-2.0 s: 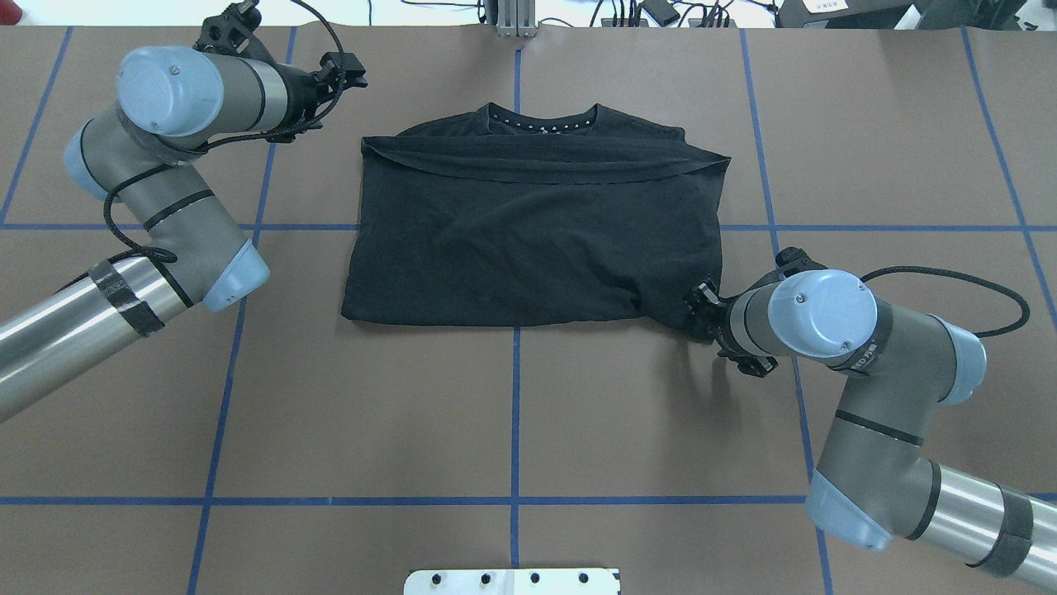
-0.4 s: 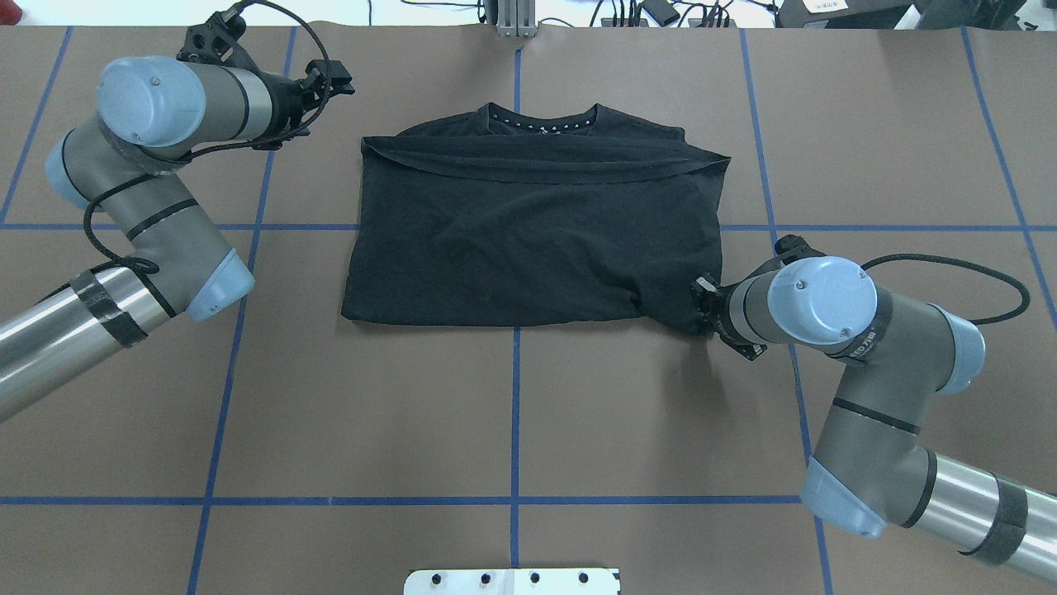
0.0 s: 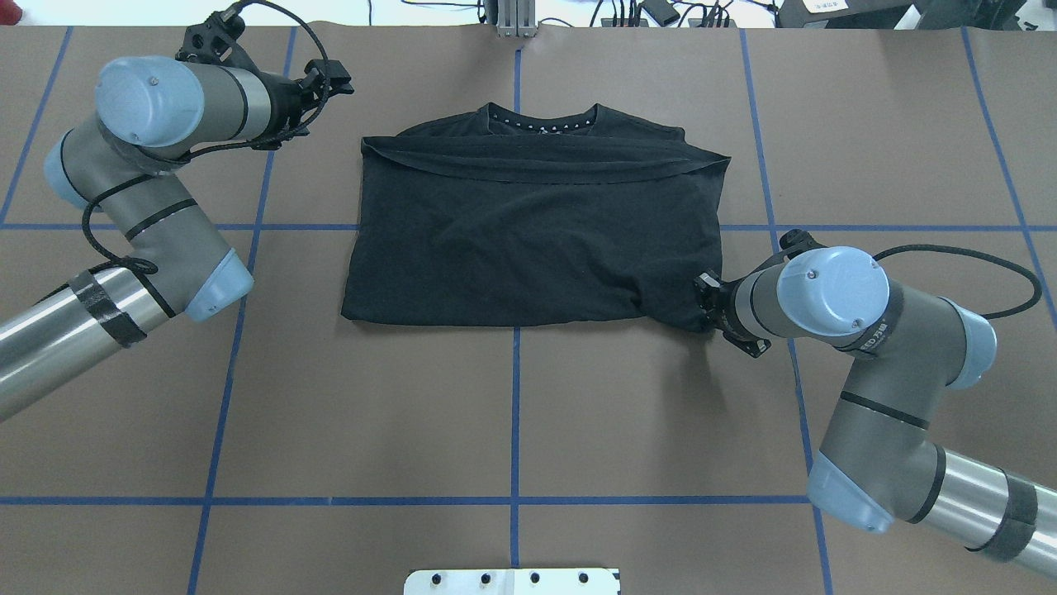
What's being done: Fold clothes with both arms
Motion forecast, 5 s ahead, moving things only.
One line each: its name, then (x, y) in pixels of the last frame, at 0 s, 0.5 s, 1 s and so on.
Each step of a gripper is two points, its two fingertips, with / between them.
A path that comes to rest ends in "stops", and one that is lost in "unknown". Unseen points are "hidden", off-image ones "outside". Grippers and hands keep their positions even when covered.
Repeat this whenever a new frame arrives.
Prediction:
black T-shirt: (537, 223) (549, 235) (573, 288) (610, 367) (613, 372) (613, 372) (613, 372) (613, 372) (613, 372) (613, 372) (587, 366)
robot's left gripper: (306, 127)/(347, 89) (305, 128)/(347, 90) (304, 138)/(347, 99) (317, 170)/(363, 130) (369, 271)/(420, 232) (349, 338)/(402, 306) (356, 342)/(401, 316) (363, 341)/(402, 318) (367, 338)/(402, 318) (382, 329)/(390, 324) (373, 287)/(374, 286)
robot's right gripper: (708, 319)/(708, 319) (738, 334)/(738, 334) (738, 446)/(738, 446) (725, 590)/(729, 592) (696, 523)/(751, 566) (665, 432)/(723, 486) (656, 408)/(712, 463) (659, 408)/(714, 462) (661, 407)/(716, 461) (661, 405)/(716, 460) (661, 397)/(715, 452)

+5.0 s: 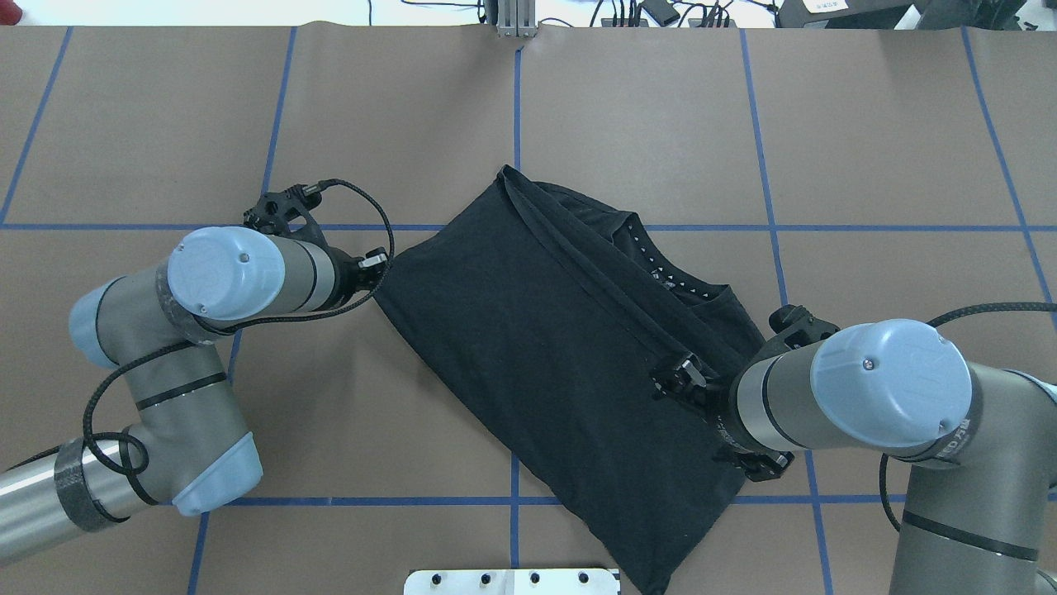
black T-shirt: (586, 365) (551, 334) (524, 282) (510, 255) stops
robot's left gripper: (372, 284)/(373, 283) (372, 166)/(374, 165) (411, 76)/(412, 76) (415, 56)/(429, 50) (377, 84)/(425, 64) (303, 142)/(350, 122) (266, 169)/(313, 146) (262, 176)/(309, 152) stops
robot's right gripper: (661, 397)/(715, 452) (666, 378)/(720, 435) (675, 354)/(727, 412) (670, 344)/(721, 400) (615, 384)/(671, 417) (595, 415)/(638, 410) (567, 391)/(607, 373) (552, 384)/(585, 367) (554, 380)/(584, 365) (565, 390)/(593, 376) (577, 388)/(583, 385)

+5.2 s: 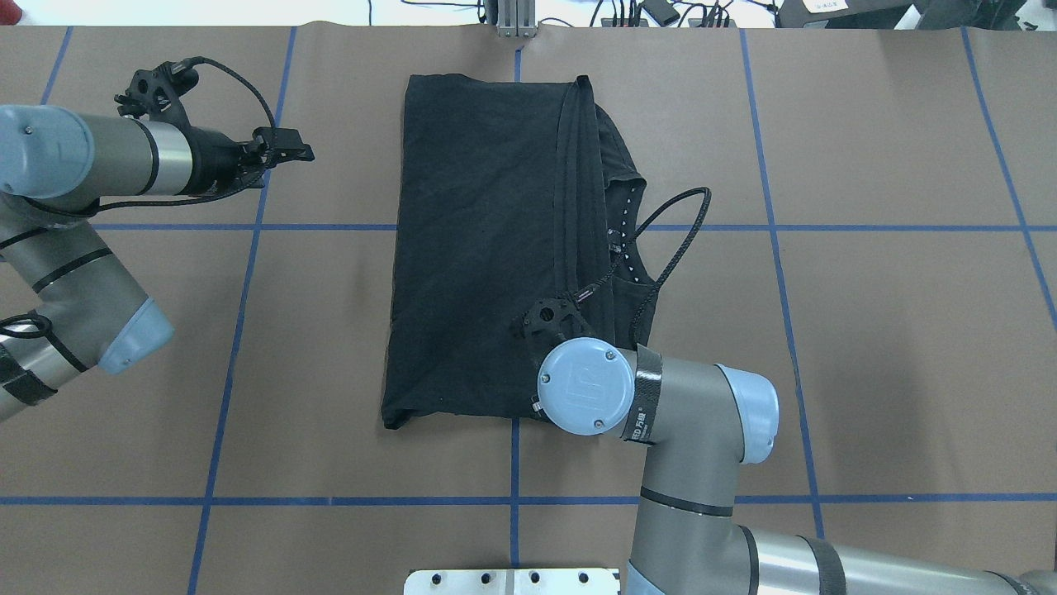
black T-shirt: (510, 255) (519, 263) (528, 280) stops
robot's left gripper: (264, 179)/(310, 155) (265, 179)/(310, 153) (270, 182)/(315, 155) (270, 183)/(315, 156) (272, 182)/(317, 155) (276, 185)/(320, 157) (281, 189)/(325, 162) stops
robot's right gripper: (580, 386)/(580, 386) (612, 397)/(612, 396) (634, 439)/(634, 439) (630, 422)/(666, 417) (611, 388)/(674, 411) (605, 361)/(650, 404) (620, 361)/(661, 403) (625, 365)/(667, 407) (624, 372)/(664, 414) (624, 379)/(660, 416) (637, 395)/(641, 399)

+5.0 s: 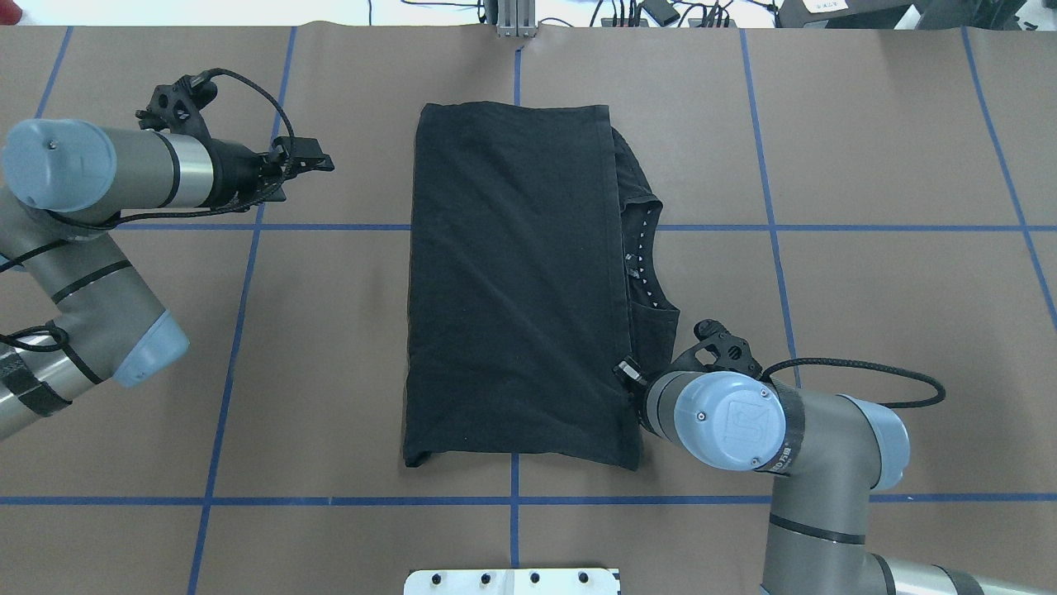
black T-shirt: (530, 284) (532, 286) (534, 288) (535, 289) (535, 289) (535, 290) (535, 291) (535, 292) (536, 293) (541, 303) (545, 288)
robot's left gripper: (285, 192)/(329, 165) (292, 197)/(335, 165) (364, 271)/(400, 226) (379, 398)/(417, 358) (386, 440)/(422, 405) (397, 462)/(429, 432) (402, 471)/(430, 446) (409, 470)/(426, 454) (418, 461)/(420, 460) (425, 461)/(426, 460) (429, 421)/(431, 420)
robot's right gripper: (637, 395)/(641, 399) (638, 396)/(639, 398) (643, 399)/(644, 400) (645, 400)/(646, 401) (645, 400)/(646, 401) (645, 402)/(646, 403) (644, 403)/(645, 404) (643, 403)/(644, 405) (642, 404)/(644, 405) (651, 409)/(653, 410) (668, 383)/(669, 384)

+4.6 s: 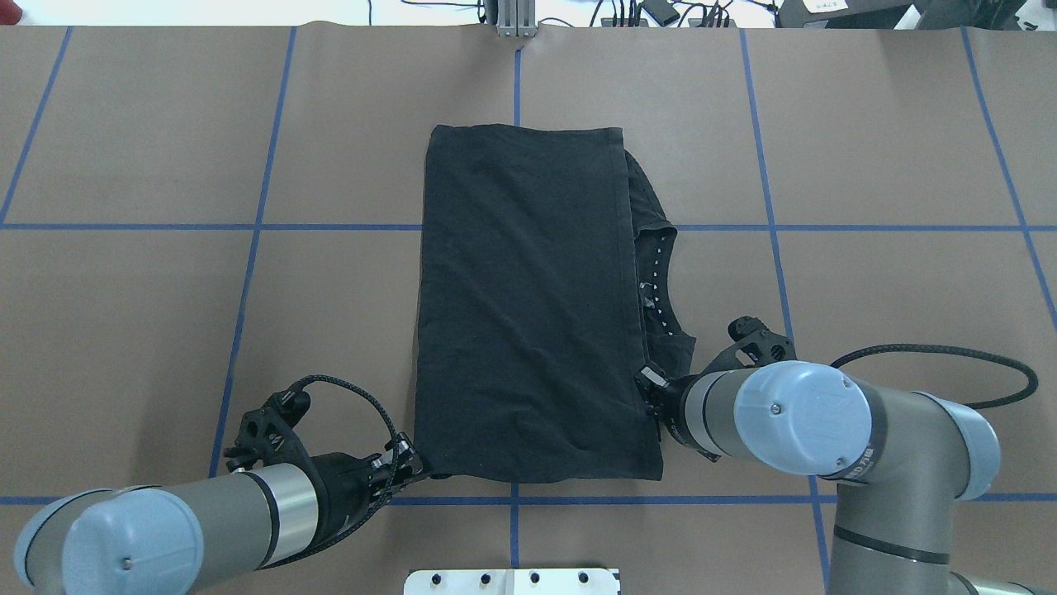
black T-shirt: (542, 306) (546, 283) (549, 256) (552, 229) (553, 212) stops
robot's left gripper: (426, 463)/(427, 462) (428, 388)/(429, 387) (429, 226)/(430, 224) (408, 118)/(419, 105) (368, 98)/(404, 61) (353, 103)/(394, 66) (230, 123)/(285, 119) (32, 133)/(92, 161) outside outside outside
robot's right gripper: (654, 409)/(655, 411) (672, 366)/(673, 368) (661, 246)/(662, 247) (632, 154)/(633, 155) (623, 96)/(653, 118) (642, 67)/(690, 99) (807, 103)/(866, 115) (994, 151)/outside outside outside outside

